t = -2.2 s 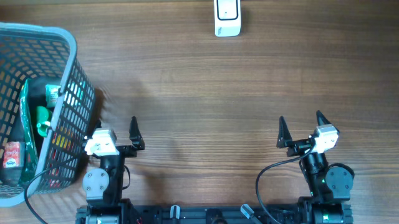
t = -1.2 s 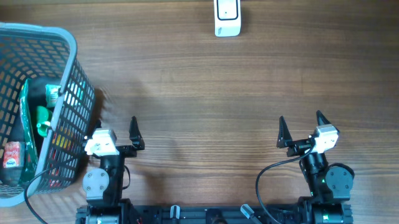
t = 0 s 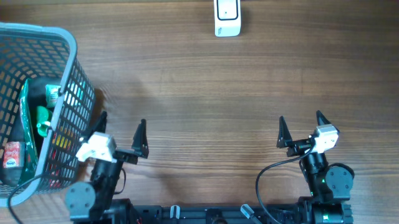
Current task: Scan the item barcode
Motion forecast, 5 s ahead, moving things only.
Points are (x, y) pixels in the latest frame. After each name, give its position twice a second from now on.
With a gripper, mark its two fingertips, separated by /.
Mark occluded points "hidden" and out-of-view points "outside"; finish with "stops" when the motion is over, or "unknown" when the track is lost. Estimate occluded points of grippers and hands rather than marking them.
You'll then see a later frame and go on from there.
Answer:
yellow and red sauce bottle with green cap: (57, 138) hidden hidden (57, 138) (57, 138) (57, 138) (51, 127) (48, 74) (153, 67) (198, 90) (208, 100)
left gripper: (105, 111)/(144, 119) (91, 66)/(127, 79) (68, 51)/(103, 63) (6, 51)/(36, 68) (20, 80)/(44, 91) (34, 109)/(51, 114) (31, 110)/(43, 117) (30, 66)/(35, 84) (139, 59)/(147, 69) (188, 84)/(201, 82) (201, 92)/(215, 96)

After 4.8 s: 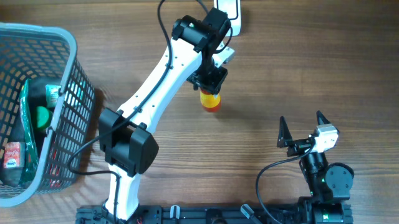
yellow and red sauce bottle with green cap: (210, 97) (206, 105) (201, 98) stops
dark green glove packet: (28, 132) (28, 132) (28, 132) (28, 132) (28, 132) (28, 132) (28, 132) hidden (27, 131) (31, 103) (64, 59)
left gripper: (203, 89)/(217, 92) (199, 96)/(213, 102) (193, 92)/(211, 107) (198, 89)/(219, 106) (132, 64)/(156, 69) (10, 77)/(31, 86) (29, 106)/(50, 117) (26, 115)/(45, 124) (26, 126)/(40, 128) (39, 111)/(49, 110) (79, 85)/(93, 81)

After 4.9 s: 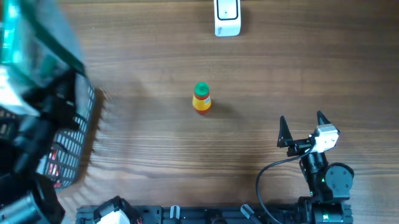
dark green glove packet: (39, 49) (166, 100) (169, 114) (170, 117) (172, 120) stops
small jar with green lid: hidden (42, 114) (42, 114) (42, 114) (42, 114) (42, 114) (42, 114) (42, 114) (92, 87) (143, 59) hidden
left gripper: (56, 78)/(72, 72) (168, 112)/(173, 116) (167, 117)/(175, 118) (117, 91)/(133, 99) (66, 65)/(91, 80) (5, 57)/(32, 68) (20, 84)/(44, 84) (34, 107)/(54, 107) (83, 79)/(103, 85) (132, 50)/(152, 63) (204, 64)/(223, 82)

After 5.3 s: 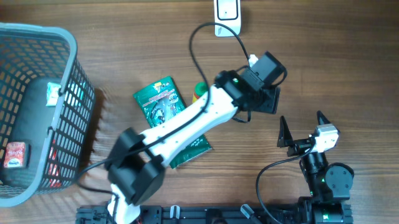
light teal wipes packet: (64, 95) (64, 95) (64, 95) (64, 95) (64, 95) (64, 95) (64, 95) (64, 95) (38, 86) (77, 98) (171, 128)
left gripper: (257, 90)/(274, 108) (252, 96)/(268, 110) (252, 92)/(274, 110) (240, 80)/(265, 98) (226, 65)/(252, 84) (106, 64)/(134, 66) (34, 92)/(51, 93) (50, 88)/(56, 102) (30, 84)/(39, 92) (73, 96)/(85, 102) (171, 118)/(181, 128)

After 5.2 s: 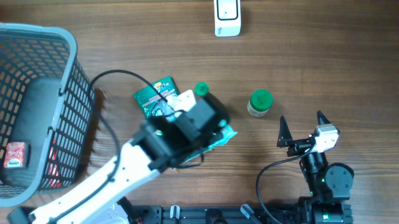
light teal wipes packet: (209, 141) (227, 127) stops
red stick sachet: (54, 164) (54, 164) (54, 164) (54, 164) (54, 164) (54, 164) (54, 164) hidden hidden hidden (46, 81)
left gripper: (211, 127)/(219, 138) (229, 119)/(233, 132) (232, 121)/(228, 136) (232, 115)/(234, 139) (225, 105)/(242, 131) (140, 78)/(170, 75) (24, 68)/(50, 81) (15, 96)/(34, 110) (35, 132)/(46, 140) (21, 119)/(27, 124) (45, 85)/(50, 91)

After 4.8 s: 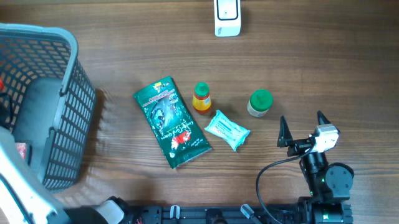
red stick sachet: (1, 85) (113, 75) (176, 97) (238, 119) (243, 131) (254, 143) (261, 148) stops
left gripper: (0, 92)/(4, 97) (112, 73)/(118, 81) (176, 96)/(182, 103) (240, 118)/(246, 124) (242, 131)/(250, 134) (241, 117)/(256, 128) (207, 84)/(226, 105) (151, 47)/(171, 74) (85, 27)/(107, 57) (5, 74)/(30, 93) (11, 100)/(34, 112)

